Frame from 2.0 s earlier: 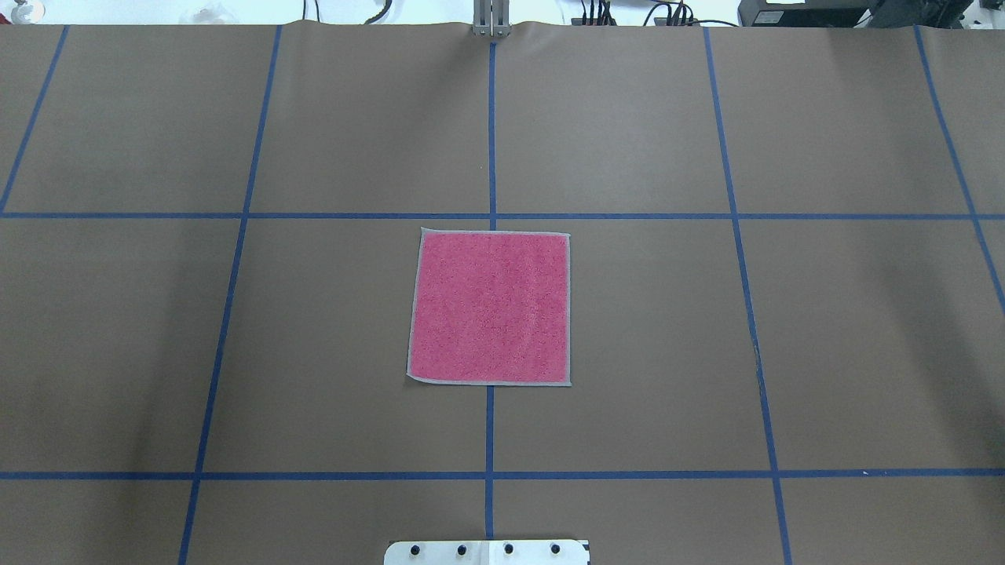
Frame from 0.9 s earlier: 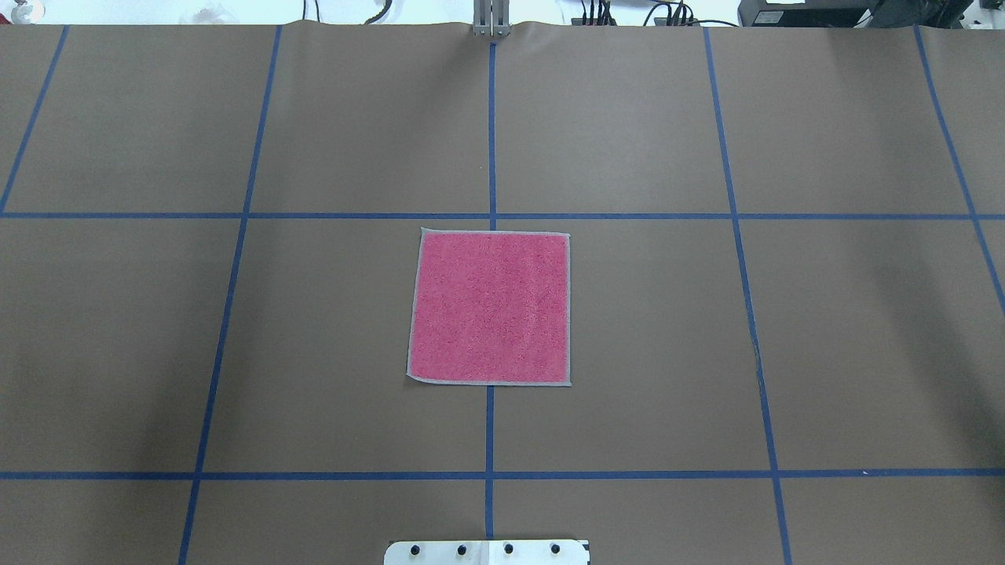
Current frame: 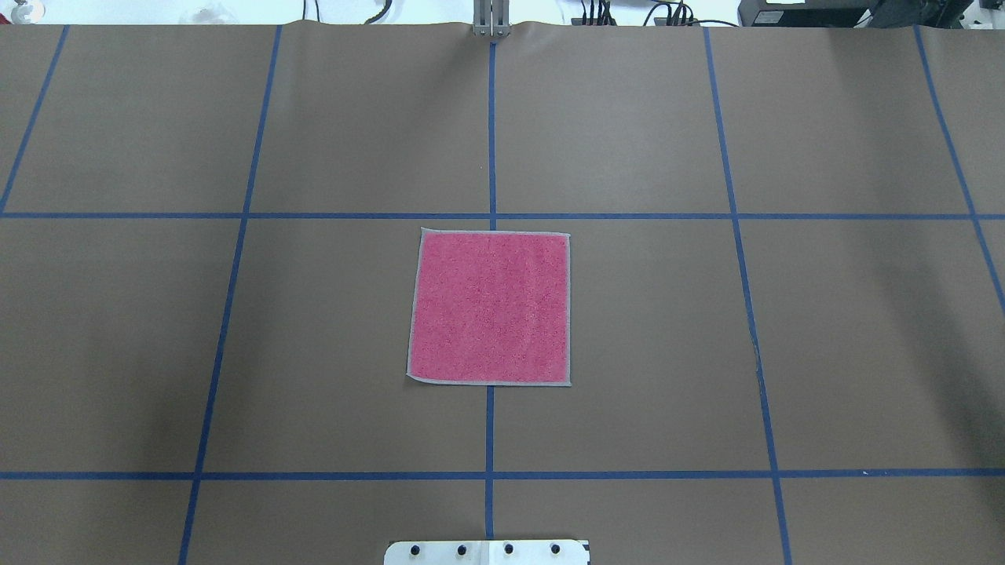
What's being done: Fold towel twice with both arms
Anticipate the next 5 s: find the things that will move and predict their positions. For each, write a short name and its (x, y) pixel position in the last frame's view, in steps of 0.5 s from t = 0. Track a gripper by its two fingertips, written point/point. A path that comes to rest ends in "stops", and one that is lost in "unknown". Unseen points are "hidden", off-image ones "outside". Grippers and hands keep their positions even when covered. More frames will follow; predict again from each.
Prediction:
robot's left gripper: outside outside (84, 140)/(139, 141) (220, 202)/(269, 184) (324, 282)/(371, 256) (382, 340)/(425, 313) (401, 356)/(425, 342) (398, 366)/(421, 353) (407, 374)/(421, 367) (417, 373)/(417, 373) (418, 372)/(418, 372)
robot's right gripper: outside (976, 156)/outside (821, 126)/(879, 137) (704, 153)/(755, 186) (636, 235)/(687, 264) (631, 270)/(678, 300) (626, 275)/(673, 306) (625, 277)/(671, 308) (624, 278)/(671, 308) (623, 280)/(670, 310) (607, 304)/(652, 333)

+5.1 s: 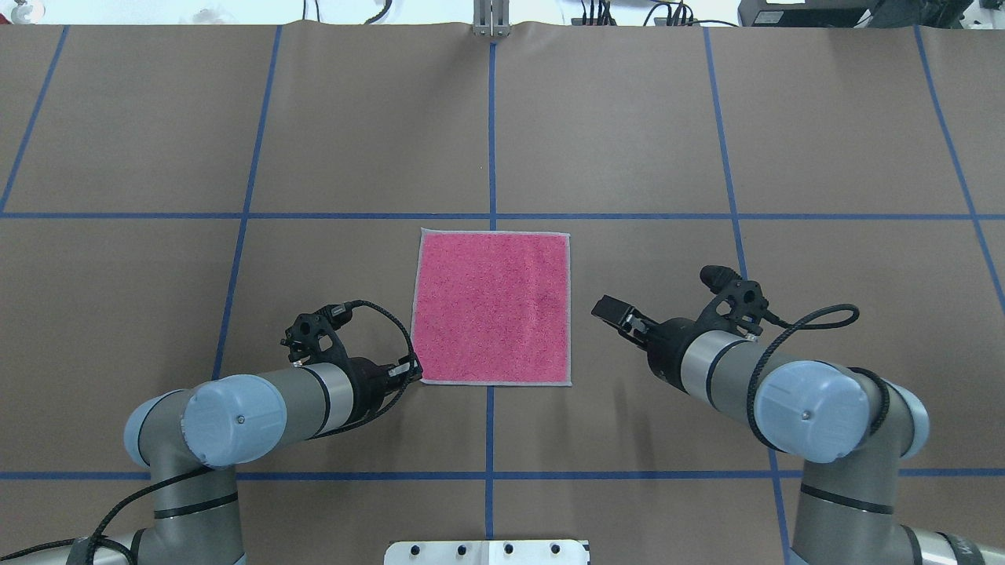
robot's right gripper: (599, 308)/(643, 338) (554, 316)/(593, 350) (542, 343)/(576, 370) (549, 351)/(583, 376) (551, 359)/(579, 379) stops

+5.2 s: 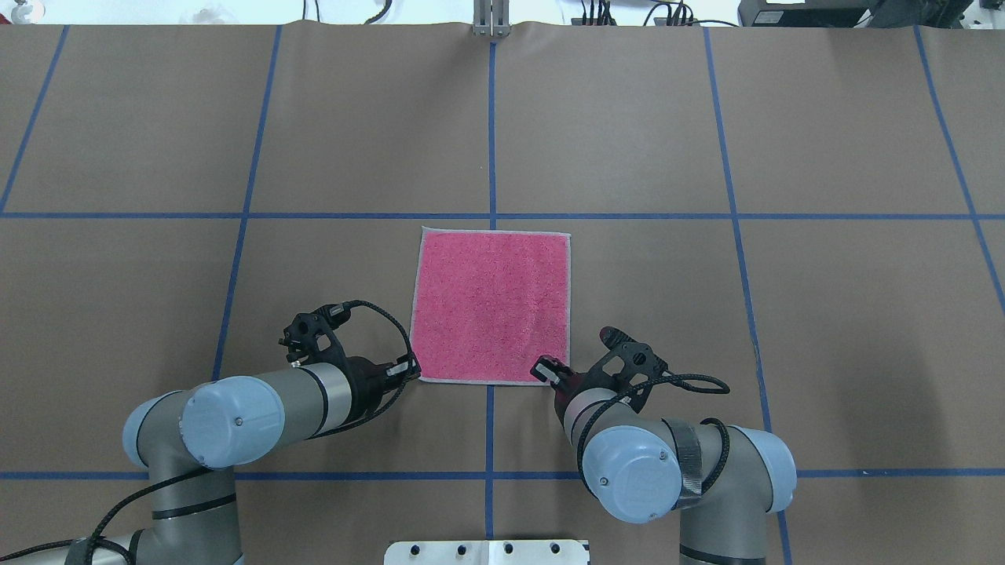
pink and grey towel: (492, 308) (492, 308) (492, 309) (495, 315) (497, 320) (499, 323) (499, 313) (500, 303) (502, 297) stops
robot's left gripper: (416, 370)/(417, 370) (416, 370)/(417, 370) (416, 371)/(417, 370) (417, 370)/(418, 370) (424, 368)/(424, 368) (432, 370)/(433, 370) (422, 361)/(422, 361) (429, 331)/(429, 331) (433, 300)/(434, 299) (429, 286)/(429, 286) (435, 282)/(436, 282)
robot's right gripper: (555, 365)/(574, 378) (554, 366)/(572, 378) (555, 368)/(562, 373) (557, 364)/(558, 365) (562, 356)/(563, 357) (565, 358)/(566, 358) (567, 331)/(568, 332) (566, 308)/(566, 308) (574, 296)/(575, 296) (576, 283)/(577, 284) (567, 272)/(568, 273)

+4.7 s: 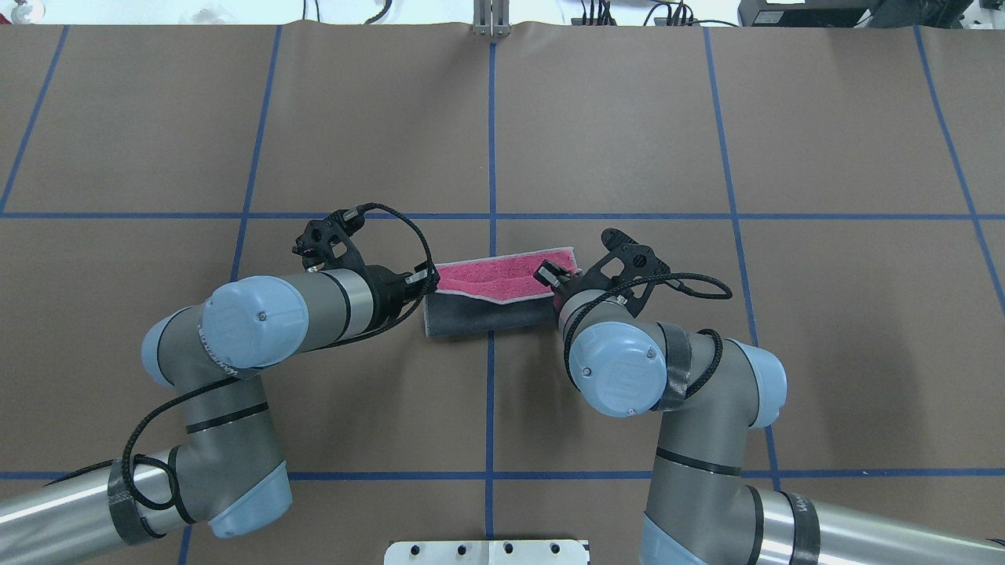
robot's left gripper: (432, 284)/(432, 284) (438, 282)/(438, 281) (438, 281)/(439, 281) (434, 279)/(434, 278) (418, 275)/(435, 265) (399, 271)/(440, 246) (386, 283)/(434, 261) (376, 299)/(426, 280) (384, 301)/(428, 285) (405, 315)/(438, 302) (418, 326)/(450, 311)
robot's right gripper: (570, 279)/(571, 279) (568, 270)/(569, 271) (571, 267)/(572, 268) (568, 260)/(575, 264) (544, 233)/(586, 261) (542, 224)/(594, 253) (584, 192)/(640, 212) (654, 158)/(715, 167) (712, 132)/(774, 135) stops

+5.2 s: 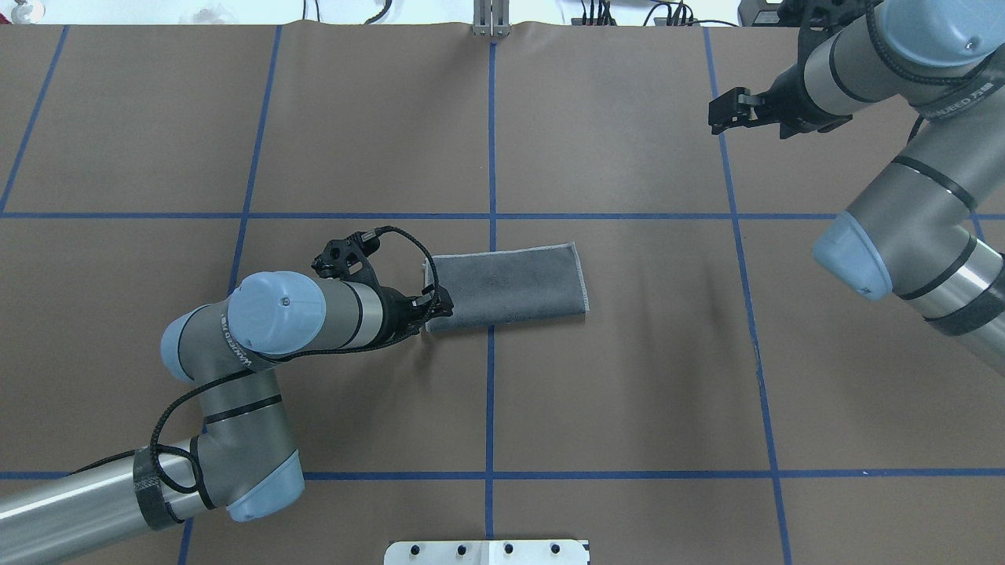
pink and grey towel: (506, 289) (506, 289) (506, 289) (506, 289) (506, 288) (507, 288) (514, 295) (526, 308) (538, 321) (546, 325) (554, 327)
robot's left gripper: (418, 326)/(449, 310) (420, 328)/(449, 310) (421, 325)/(447, 307) (423, 331)/(449, 312) (430, 331)/(448, 317) (434, 328)/(445, 320) (440, 325)/(444, 323) (475, 344)/(475, 344) (534, 386)/(534, 386) (573, 395)/(574, 395) (589, 393)/(589, 393)

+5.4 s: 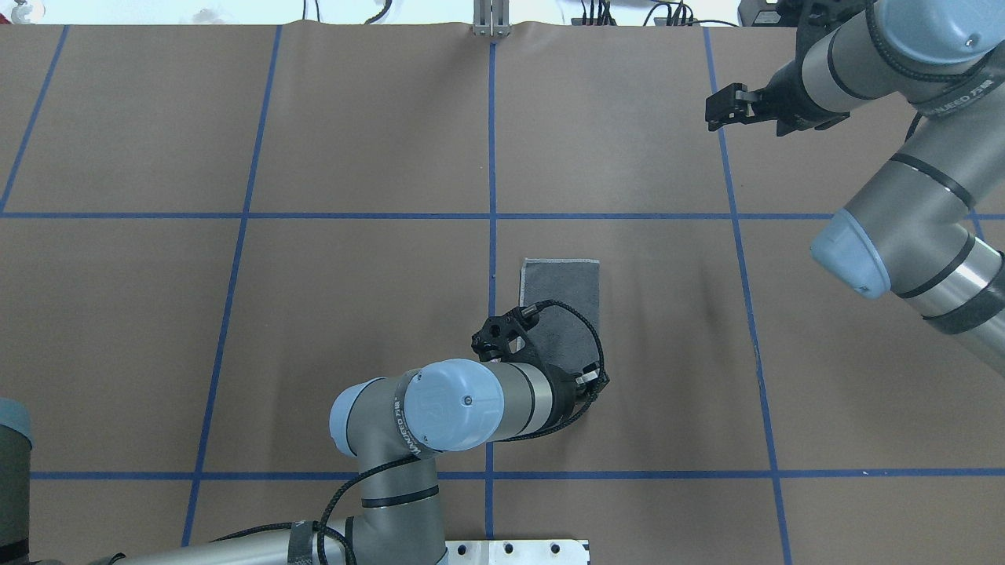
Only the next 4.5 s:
pink and grey towel: (561, 328) (561, 321) (562, 312) (562, 300) (561, 287) stops
robot's left gripper: (591, 391)/(592, 391) (595, 378)/(596, 378) (588, 327)/(588, 327) (588, 288)/(588, 288) (584, 249)/(585, 249) (564, 244)/(564, 244) (575, 246)/(578, 245) (572, 253)/(602, 236) (499, 226)/(561, 207) (276, 183)/(345, 190)
robot's right gripper: (713, 125)/(776, 130) (715, 127)/(777, 131) (716, 128)/(778, 132) (717, 129)/(780, 133) (717, 129)/(780, 133) (717, 129)/(780, 133) (717, 128)/(780, 133) (717, 128)/(780, 133) (739, 123)/(802, 125) (864, 104)/(929, 96)

